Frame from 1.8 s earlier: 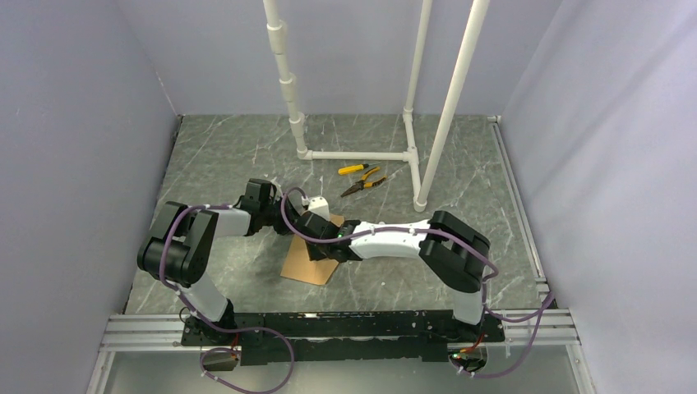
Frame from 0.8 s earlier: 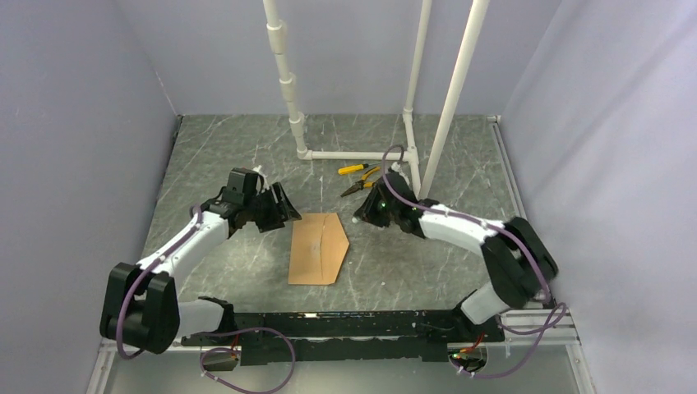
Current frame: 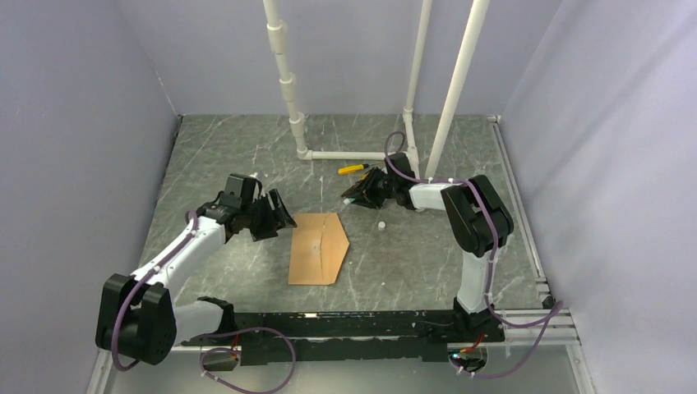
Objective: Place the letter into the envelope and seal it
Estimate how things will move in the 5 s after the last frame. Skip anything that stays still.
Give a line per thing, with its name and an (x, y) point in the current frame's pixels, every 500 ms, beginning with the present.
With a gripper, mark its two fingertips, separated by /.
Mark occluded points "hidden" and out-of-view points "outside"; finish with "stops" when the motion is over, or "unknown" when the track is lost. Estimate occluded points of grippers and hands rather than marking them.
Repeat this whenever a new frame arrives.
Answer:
robot's left gripper: (276, 234)/(295, 225) (276, 234)/(295, 225) (288, 244)/(295, 241) (295, 260)/(298, 259) (297, 259)/(300, 258) (299, 258)/(300, 258) (299, 258)/(300, 258) (319, 235)/(319, 234) stops
robot's right gripper: (348, 196)/(352, 200) (347, 190)/(359, 199) (357, 223)/(358, 223) (356, 242)/(358, 243) (337, 243)/(338, 243) (324, 246)/(325, 247) (321, 247)/(322, 247) (323, 247)/(323, 247) (323, 248)/(323, 248) (314, 246)/(314, 246) (314, 241)/(314, 241)

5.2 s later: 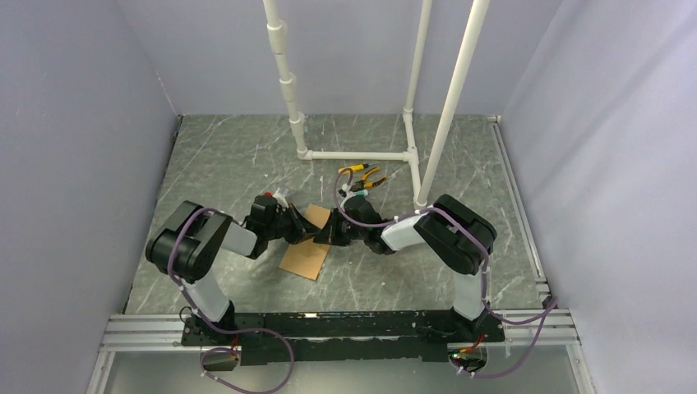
robot's left gripper: (319, 232)/(319, 232) (307, 238)/(307, 238) (301, 231)/(301, 231) (304, 226)/(304, 225) (319, 227)/(319, 226) (314, 228)/(314, 228) stops
robot's right gripper: (315, 240)/(315, 240) (325, 239)/(325, 239) (311, 237)/(311, 237) (319, 241)/(319, 241) (320, 244)/(320, 243) (318, 241)/(319, 240) (309, 240)/(311, 239) (305, 241)/(307, 240) (305, 250)/(308, 249) (311, 252)/(312, 252) (322, 263)/(322, 263)

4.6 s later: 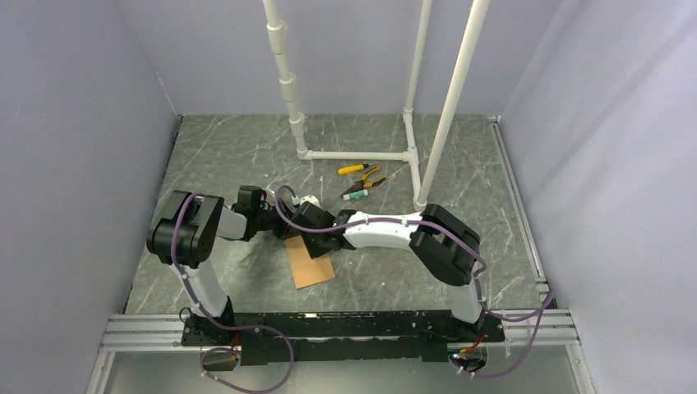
robot's left gripper: (310, 230)/(310, 229) (310, 230)/(310, 230) (309, 230)/(309, 229) (309, 230)/(309, 230) (309, 230)/(309, 230) (309, 230)/(309, 230) (309, 230)/(309, 230) (309, 230)/(309, 229) (309, 230)/(309, 230) (306, 222)/(307, 221) (285, 201)/(301, 194)
robot's right gripper: (313, 254)/(313, 253) (324, 264)/(324, 263) (307, 238)/(308, 237) (307, 244)/(308, 244) (308, 248)/(310, 247) (320, 266)/(321, 265) (330, 263)/(331, 262) (309, 239)/(310, 239) (314, 249)/(316, 248) (334, 263)/(336, 262) (355, 213)/(369, 211)

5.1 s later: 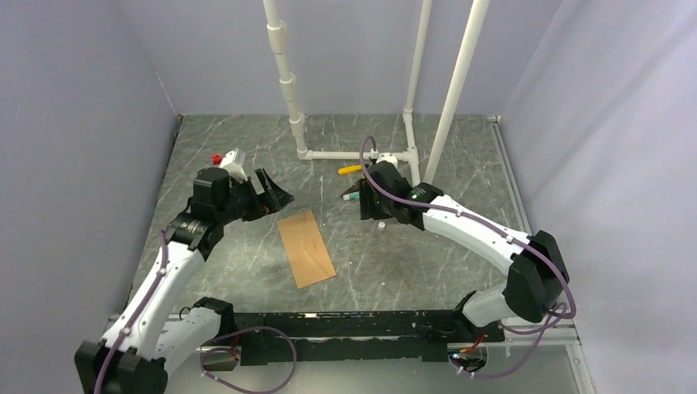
green and white glue stick: (355, 195) (355, 195) (355, 195) (355, 195) (355, 201) (351, 200) (325, 169) (310, 173) (306, 178) stops
robot's left gripper: (268, 205)/(291, 197) (263, 207)/(288, 200) (275, 204)/(297, 199) (274, 206)/(296, 202) (274, 206)/(296, 202) (273, 204)/(296, 200) (292, 175)/(307, 178) (310, 170)/(313, 173) (314, 171)/(315, 173) (307, 163)/(309, 163) (307, 163)/(308, 163)
robot's right gripper: (362, 210)/(379, 208) (362, 203)/(377, 197) (353, 191)/(361, 181) (356, 201)/(361, 192) (363, 204)/(365, 199) (359, 211)/(361, 206) (327, 179)/(329, 176) (309, 182)/(311, 179) (306, 188)/(307, 185) (306, 195)/(314, 184) (305, 186)/(306, 183)

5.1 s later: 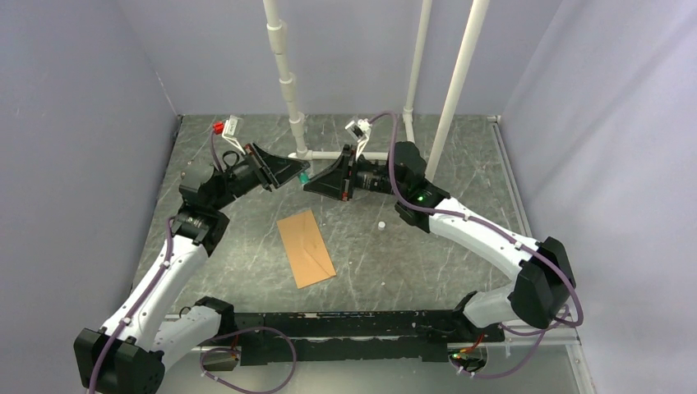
green and white glue stick: (304, 175) (300, 174) (295, 162) (299, 160) (300, 164) (300, 167) (297, 163) (292, 156) (300, 171) (300, 180) (297, 186)
robot's left gripper: (307, 163)/(308, 163) (308, 167)/(309, 169) (286, 139)/(289, 137) (302, 149)/(305, 150) (310, 154)/(311, 157) (308, 156)/(308, 159) (308, 156)/(308, 159) (298, 140)/(301, 142) (307, 161)/(310, 164) (307, 176)/(307, 182) (305, 175)/(305, 180)
robot's right gripper: (305, 185)/(305, 184) (304, 193)/(304, 191) (291, 156)/(295, 154) (311, 180)/(325, 167) (303, 192)/(304, 184) (300, 190)/(300, 184) (298, 186)/(298, 184) (290, 165)/(292, 164) (302, 191)/(315, 174) (306, 207)/(305, 191) (300, 202)/(298, 193)

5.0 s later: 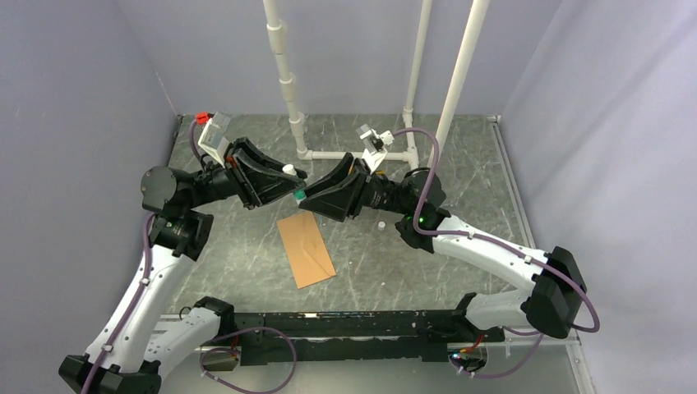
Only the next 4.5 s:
green and white glue stick: (296, 186) (291, 172) (285, 166) (294, 174) (302, 194) (300, 189) (295, 181) (296, 192) (295, 184) (290, 179)
robot's left gripper: (305, 174)/(305, 179) (301, 161)/(302, 165) (279, 156)/(283, 154) (300, 167)/(303, 169) (310, 188)/(310, 193) (309, 179)/(309, 186) (309, 171)/(310, 176) (311, 190)/(310, 197) (306, 183)/(309, 189) (298, 179)/(300, 186)
robot's right gripper: (299, 202)/(298, 194) (292, 189)/(292, 184) (290, 172)/(295, 167) (307, 200)/(319, 178) (301, 210)/(305, 195) (296, 201)/(296, 196) (289, 192)/(289, 188) (313, 210)/(317, 191) (301, 163)/(316, 156) (298, 164)/(314, 162)

